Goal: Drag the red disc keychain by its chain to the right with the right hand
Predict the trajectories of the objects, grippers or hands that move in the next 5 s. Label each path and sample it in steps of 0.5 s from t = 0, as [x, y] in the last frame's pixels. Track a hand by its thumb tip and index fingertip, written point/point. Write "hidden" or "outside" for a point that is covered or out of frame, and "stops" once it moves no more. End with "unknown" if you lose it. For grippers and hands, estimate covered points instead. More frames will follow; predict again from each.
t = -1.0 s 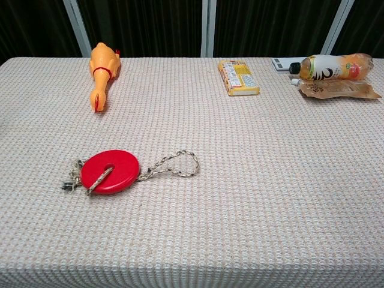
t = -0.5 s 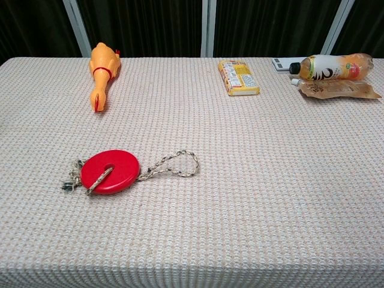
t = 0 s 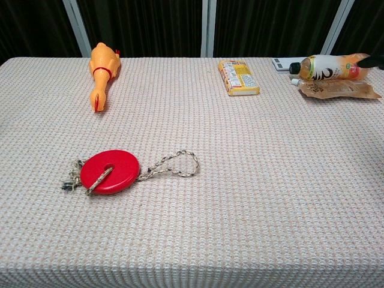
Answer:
red disc keychain with cord: [114, 172] [114, 172] [114, 172] [114, 172] [114, 172] [114, 172] [115, 171] [117, 170] [136, 163] [213, 161] [309, 160]
right robot hand: [383, 138]/[358, 64] [239, 164]/[196, 92] [197, 184]/[161, 124] [193, 190]/[160, 131] [185, 182]/[160, 146] [186, 175]/[172, 163] [187, 167]/[183, 168] [195, 151]/[192, 152] [261, 121]/[257, 122] outside outside

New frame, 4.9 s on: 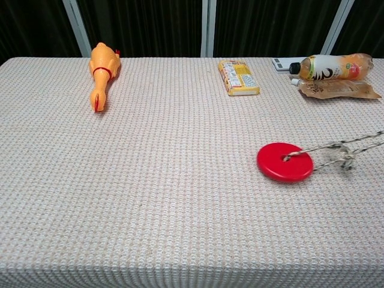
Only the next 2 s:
red disc keychain with cord: [292, 161] [353, 158] [378, 155] [377, 151] [373, 152]

